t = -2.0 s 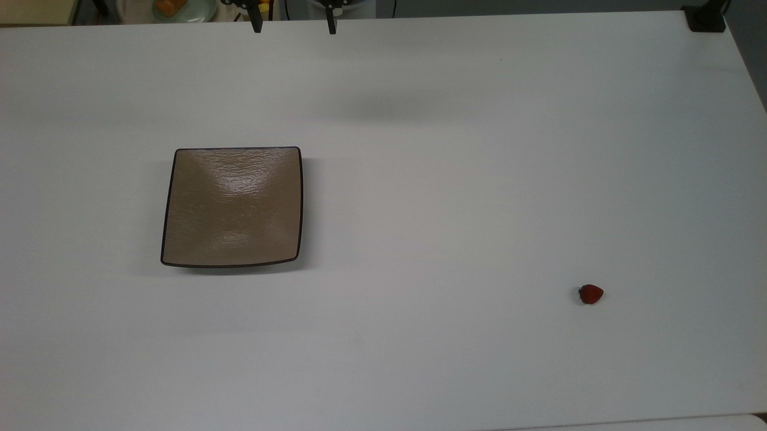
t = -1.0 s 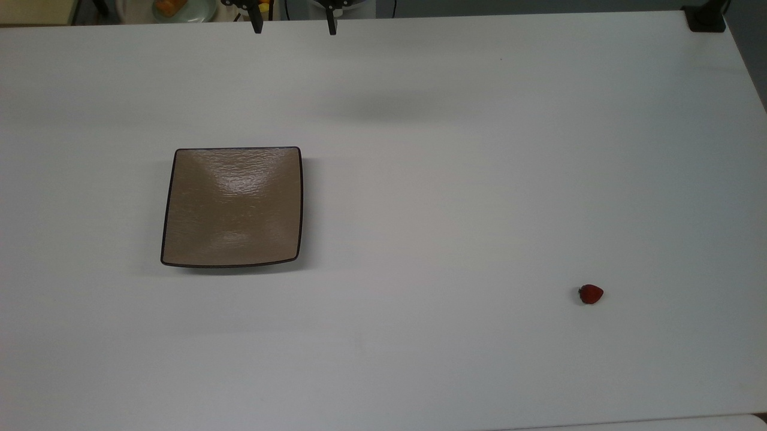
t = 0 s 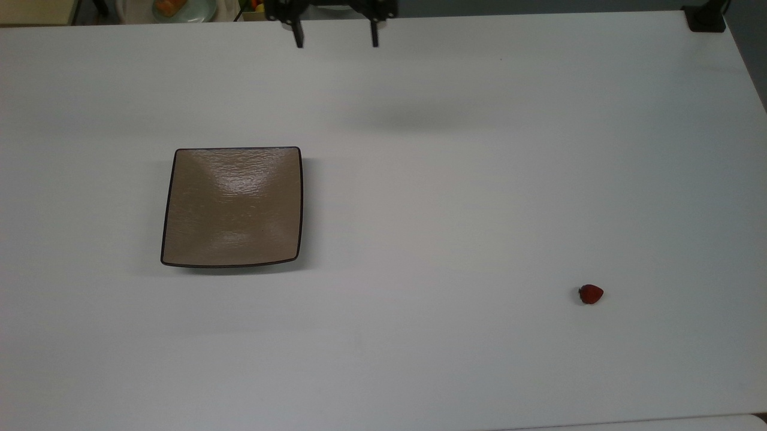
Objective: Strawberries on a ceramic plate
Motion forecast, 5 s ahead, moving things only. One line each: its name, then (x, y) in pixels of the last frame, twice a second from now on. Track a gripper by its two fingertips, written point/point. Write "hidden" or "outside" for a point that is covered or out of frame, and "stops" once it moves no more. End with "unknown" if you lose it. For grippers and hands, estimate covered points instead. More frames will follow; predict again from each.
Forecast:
gripper: (304, 44)/(372, 43) (371, 78)/(440, 76) (381, 91)/(451, 89) (439, 123)/(507, 117) (507, 181)/(572, 172) (537, 237)/(599, 230) (552, 272)/(610, 262) (557, 292)/(611, 279) (564, 297)/(614, 282) (569, 302)/(610, 288) (574, 307)/(609, 294)

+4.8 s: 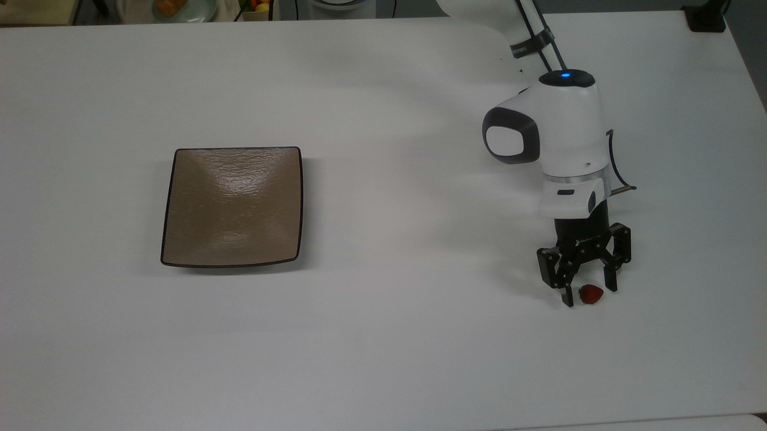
red strawberry: (591, 295) (589, 295) (593, 295) (580, 292) (522, 271) (423, 229) (314, 199) (247, 190) (220, 189) (229, 194) (239, 202)
gripper: (572, 305)/(612, 291) (581, 307)/(604, 298) (587, 306)/(603, 300) (588, 305)/(608, 299) (514, 290)/(539, 286) (413, 239)/(440, 239) (294, 201)/(320, 205) (221, 199)/(245, 201) (211, 198)/(232, 196) (221, 201)/(240, 196) (235, 212)/(253, 206)

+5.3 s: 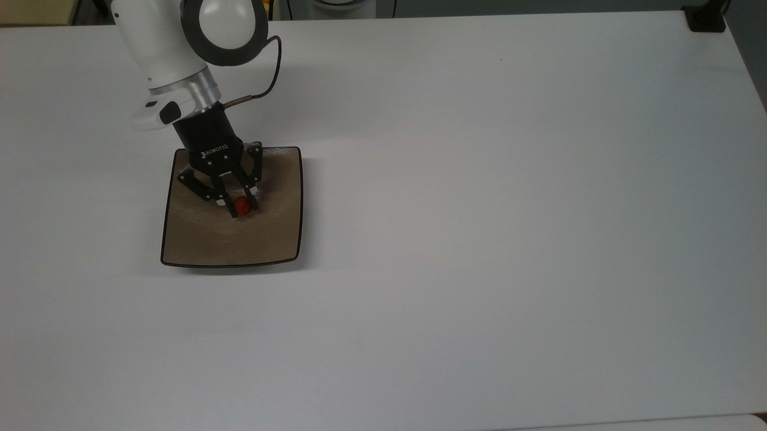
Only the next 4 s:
gripper: (237, 216)/(254, 209) (234, 217)/(254, 210) (226, 223)/(257, 212) (210, 223)/(262, 204) (170, 193)/(233, 175) (107, 117)/(178, 88) (171, 9)/outside outside (276, 32)/(345, 28)

